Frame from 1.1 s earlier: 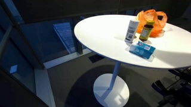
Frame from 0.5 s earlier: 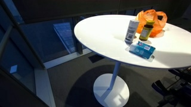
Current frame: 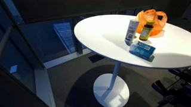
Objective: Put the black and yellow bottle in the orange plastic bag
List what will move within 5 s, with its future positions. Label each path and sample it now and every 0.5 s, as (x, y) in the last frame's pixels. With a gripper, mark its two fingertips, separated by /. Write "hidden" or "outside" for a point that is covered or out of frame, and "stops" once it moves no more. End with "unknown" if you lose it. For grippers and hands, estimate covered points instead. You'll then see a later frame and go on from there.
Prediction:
black and yellow bottle: (147, 31) (147, 31) (147, 31) (147, 31) (147, 31) (147, 31) (151, 25) (160, 12) (165, 2) (162, 5) (158, 12)
black robot gripper: outside outside (171, 10)/(174, 9) (159, 19)/(164, 17) (151, 21)/(160, 19) (147, 24)/(154, 22) (151, 20)/(156, 18) outside outside outside (156, 9)/(161, 9)

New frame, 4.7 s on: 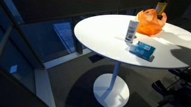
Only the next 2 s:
black and yellow bottle: (161, 7) (157, 15) (154, 19) hidden hidden
black robot gripper: outside (156, 9)/(160, 9) (153, 13)/(158, 13) (151, 14)/(158, 14) (151, 14)/(158, 14)

